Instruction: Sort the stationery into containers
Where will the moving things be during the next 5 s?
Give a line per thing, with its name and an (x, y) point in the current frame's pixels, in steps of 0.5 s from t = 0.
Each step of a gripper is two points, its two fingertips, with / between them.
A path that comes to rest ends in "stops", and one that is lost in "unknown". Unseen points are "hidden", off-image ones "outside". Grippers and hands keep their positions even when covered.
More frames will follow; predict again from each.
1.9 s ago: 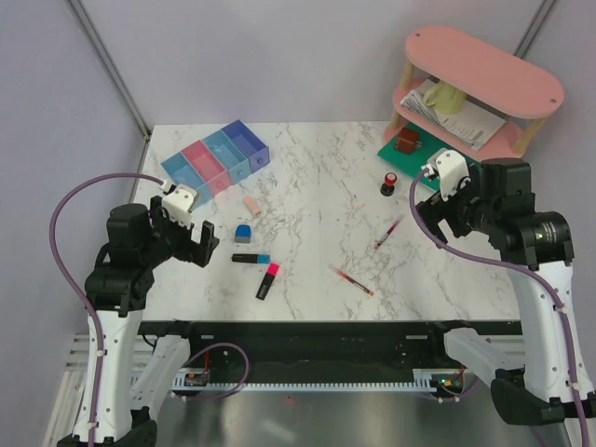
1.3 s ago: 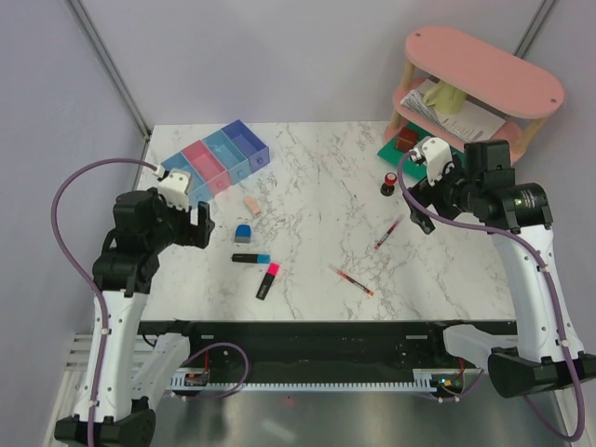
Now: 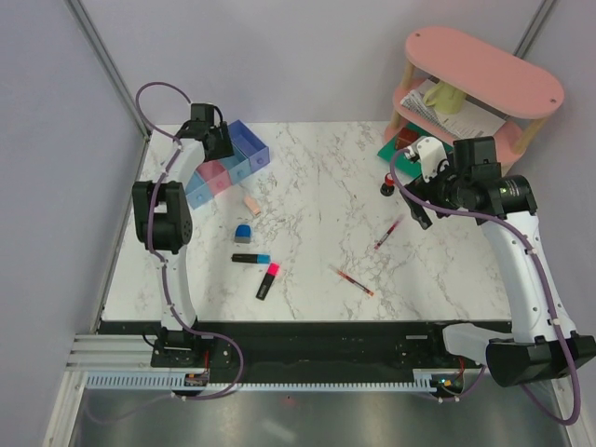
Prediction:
four-compartment organizer tray: (216, 164) (225, 161) (259, 164) (285, 168) (298, 175) (307, 182) stops
black stamp with red top: (388, 184) (388, 184) (388, 184) (388, 184) (388, 184) (388, 184) (388, 184) (388, 184) (389, 181) (388, 166) (358, 155)
robot's left gripper: (209, 159)/(229, 154) (224, 164)/(230, 163) (257, 167)/(261, 167) (287, 174)/(291, 175) (294, 186)/(296, 186) (307, 194)/(309, 194) (305, 197)/(314, 198) (301, 190)/(311, 190) (302, 188)/(312, 188) (286, 167)/(299, 170) (238, 216)/(255, 222)
robot's right gripper: (413, 214)/(440, 192) (413, 216)/(440, 194) (413, 216)/(440, 194) (399, 212)/(425, 193) (380, 185)/(406, 173) (377, 175)/(402, 166) (380, 176)/(400, 169) (382, 183)/(396, 179) (384, 182)/(395, 179) (385, 164)/(396, 160) (354, 152)/(365, 146)

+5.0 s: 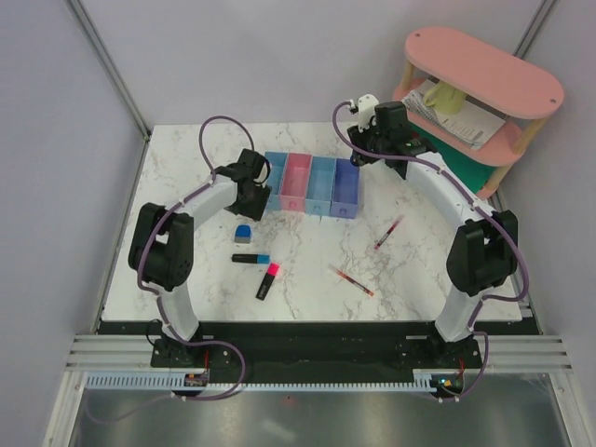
black stamp with red top: (359, 155) (350, 169) (346, 177) (345, 179) (345, 181) (346, 181) (346, 181) (346, 181) hidden hidden hidden
small blue and grey stamp: (243, 234) (243, 234) (242, 235) (243, 235) (244, 236) (243, 235) hidden (335, 186) (341, 187) (343, 193) (344, 195)
robot's left gripper: (239, 212)/(256, 218) (235, 224)/(252, 231) (232, 228)/(249, 235) (236, 229)/(253, 236) (241, 232)/(254, 237) (240, 232)/(252, 236) (262, 184)/(275, 190) (319, 178)/(330, 184) (342, 180)/(352, 187) (344, 189)/(354, 196) (343, 186)/(354, 193)
robot's right gripper: (356, 154)/(366, 147) (346, 167)/(356, 161) (341, 174)/(351, 168) (341, 179)/(351, 173) (339, 180)/(354, 171) (340, 172)/(357, 160) (353, 174)/(378, 158) (386, 213)/(410, 202) (385, 241)/(406, 231) (380, 241)/(399, 233) (377, 239)/(394, 233)

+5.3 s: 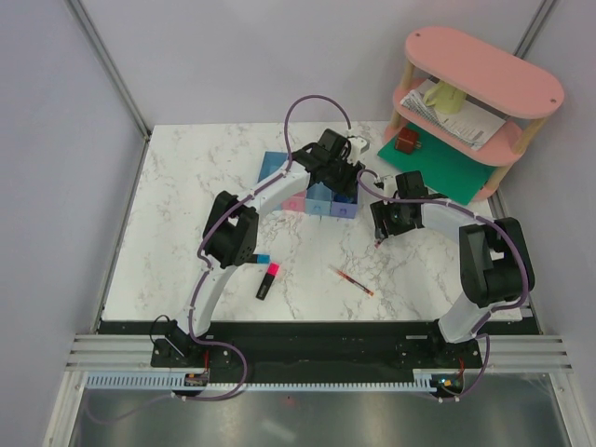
four-compartment organizer tray: (309, 184) (309, 184) (309, 184) (309, 184) (310, 185) (316, 186) (323, 187) stops
black stamp with red top: hidden hidden (346, 181) (346, 181) (346, 181) (353, 182) (359, 182) stops
small blue and grey stamp: (344, 197) (344, 197) (344, 197) (344, 197) (345, 198) (352, 198) (359, 198) stops
red pen: (388, 231) (384, 232) (384, 232) (384, 232) (384, 232) (386, 231) (390, 230) (396, 217) (388, 190) (361, 177) (348, 180)
robot's left gripper: (343, 186)/(355, 194) (339, 186)/(352, 195) (309, 165)/(323, 177) (250, 163)/(265, 171) (245, 163)/(260, 171) (246, 185)/(260, 192) (251, 195)/(264, 202) (253, 200)/(267, 208) (248, 193)/(263, 201) (245, 207)/(260, 214) (244, 215)/(259, 221)
robot's right gripper: (376, 236)/(392, 230) (382, 234)/(386, 233) (387, 219)/(391, 217) (379, 230)/(392, 224) (377, 227)/(387, 223) (379, 226)/(386, 223) (383, 224)/(383, 224) (394, 219)/(394, 219) (393, 174)/(393, 174) (348, 165)/(349, 165) (337, 172)/(337, 172)

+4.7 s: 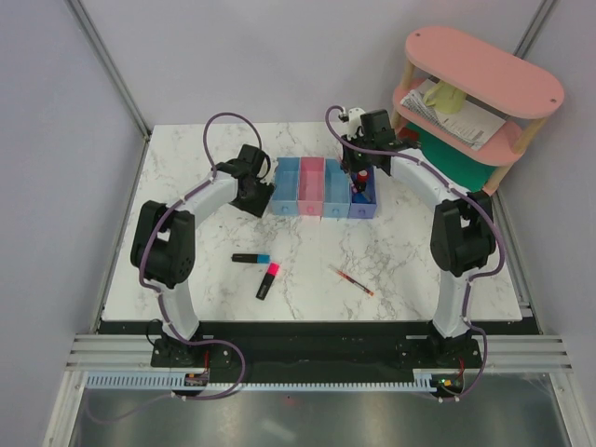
red pen: (352, 180) (346, 181) (340, 181) (340, 184) (341, 186) stops
peach eraser: hidden hidden hidden hidden hidden (248, 203) (246, 201) hidden (282, 174) (282, 177) (286, 179)
robot's left gripper: (245, 209)/(260, 216) (243, 214)/(257, 221) (240, 212)/(254, 218) (226, 210)/(241, 216) (230, 206)/(245, 211) (242, 204)/(257, 207) (245, 208)/(252, 209) (245, 183)/(253, 184) (282, 168)/(289, 170) (281, 182)/(289, 184) (286, 184)/(293, 186)
robot's right gripper: (343, 167)/(343, 166) (334, 174)/(334, 174) (333, 174)/(334, 174) (329, 176)/(336, 173) (331, 180)/(339, 176) (337, 184)/(349, 176) (354, 239)/(364, 224) (356, 280)/(363, 264) (343, 288)/(348, 274) (343, 280)/(345, 275) (344, 277)/(344, 276)

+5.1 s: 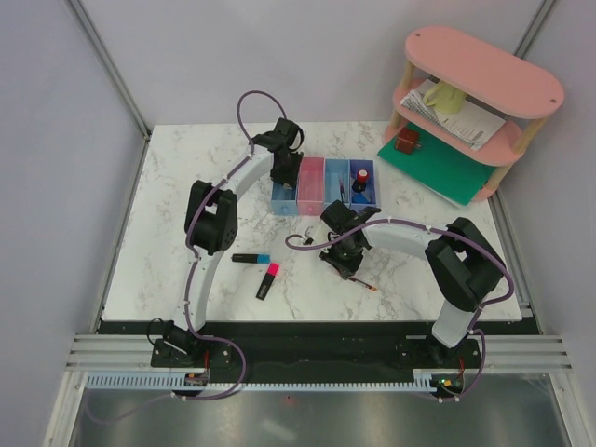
orange pen: (355, 279) (349, 270) (343, 236) (337, 198) (337, 180) (338, 183) (336, 190) (331, 189) stops
black highlighter with blue cap: (250, 258) (250, 258) (250, 258) (250, 258) (250, 258) (250, 258) (250, 258) (250, 258) (251, 259) (254, 255) (272, 218)
robot's left gripper: (286, 184)/(293, 186) (281, 177)/(297, 180) (275, 177)/(292, 181) (255, 195)/(271, 205) (246, 210)/(257, 225) (246, 223)/(253, 239) (246, 241)/(250, 258) (247, 241)/(250, 259) (246, 252)/(249, 269) (255, 253)/(255, 253) (266, 227)/(266, 228)
robot's right gripper: (344, 277)/(344, 276) (339, 267)/(340, 266) (331, 241)/(332, 240) (331, 196)/(332, 195) (329, 163)/(331, 162) (335, 168)/(336, 168) (336, 183)/(340, 181) (335, 184)/(347, 179) (336, 174)/(348, 164) (339, 196)/(351, 184) (357, 207)/(370, 195)

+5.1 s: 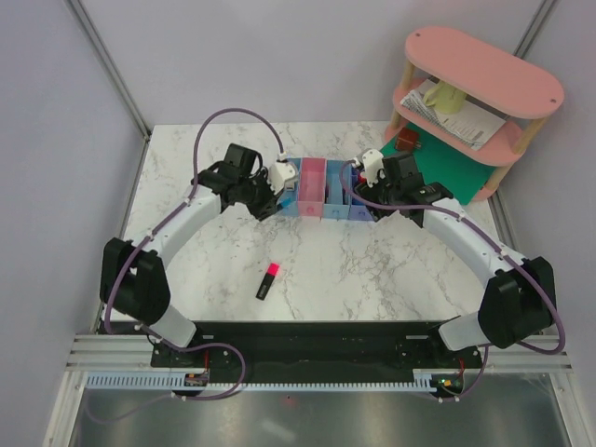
black highlighter with blue cap: (277, 209) (300, 182) (311, 179) (313, 188) stops
black highlighter with pink cap: (267, 281) (267, 281) (267, 281) (267, 281) (267, 281) (267, 281) (266, 281) (264, 281) (279, 257) (312, 185) (310, 183)
robot's left gripper: (275, 210)/(275, 210) (306, 173)/(307, 173) (312, 178)/(312, 178) (308, 179)/(314, 181) (279, 211)/(286, 215) (253, 261)/(270, 270) (262, 274)/(279, 283) (268, 278)/(268, 278) (282, 265)/(284, 266) (314, 168)/(317, 169) (308, 178)/(312, 179)
robot's right gripper: (368, 210)/(382, 199) (391, 208)/(407, 199) (391, 207)/(407, 199) (391, 206)/(408, 198) (393, 203)/(409, 195) (393, 203)/(410, 194) (394, 202)/(411, 193) (392, 202)/(413, 191) (389, 201)/(418, 186) (390, 209)/(418, 194) (390, 209)/(418, 195)

